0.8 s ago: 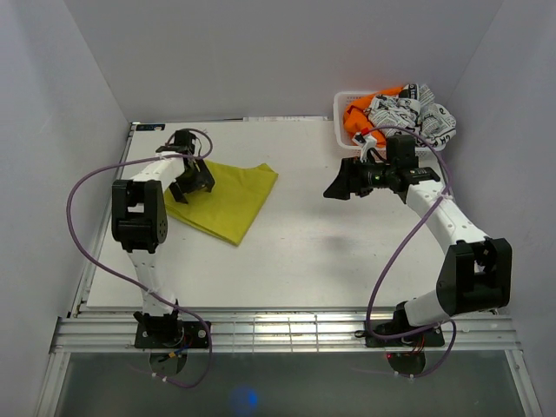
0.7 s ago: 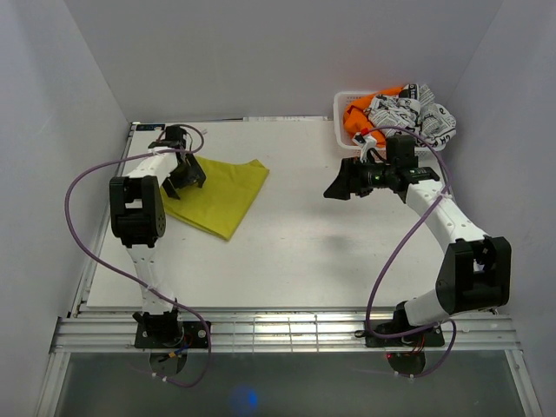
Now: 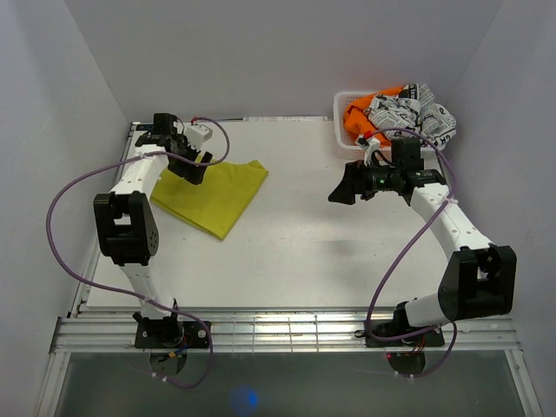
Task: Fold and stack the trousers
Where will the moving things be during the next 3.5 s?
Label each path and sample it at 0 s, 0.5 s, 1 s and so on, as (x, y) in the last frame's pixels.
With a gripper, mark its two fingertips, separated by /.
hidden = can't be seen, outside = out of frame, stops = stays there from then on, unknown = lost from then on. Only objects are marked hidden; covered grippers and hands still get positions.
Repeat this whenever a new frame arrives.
folded yellow-green trousers: (209, 192) (209, 188) (186, 159) (179, 152) (175, 148) stops
robot's left gripper: (181, 169)/(201, 181) (186, 185)/(205, 193) (174, 165)/(194, 166) (170, 159)/(191, 158) (165, 155)/(186, 153) (164, 153)/(185, 152) (156, 137)/(179, 134) (150, 123)/(176, 123)
robot's right gripper: (329, 197)/(343, 191) (332, 200)/(347, 194) (335, 203)/(351, 197) (336, 205)/(351, 199) (336, 205)/(351, 200) (336, 205)/(351, 200) (344, 192)/(361, 186) (364, 189)/(388, 179)

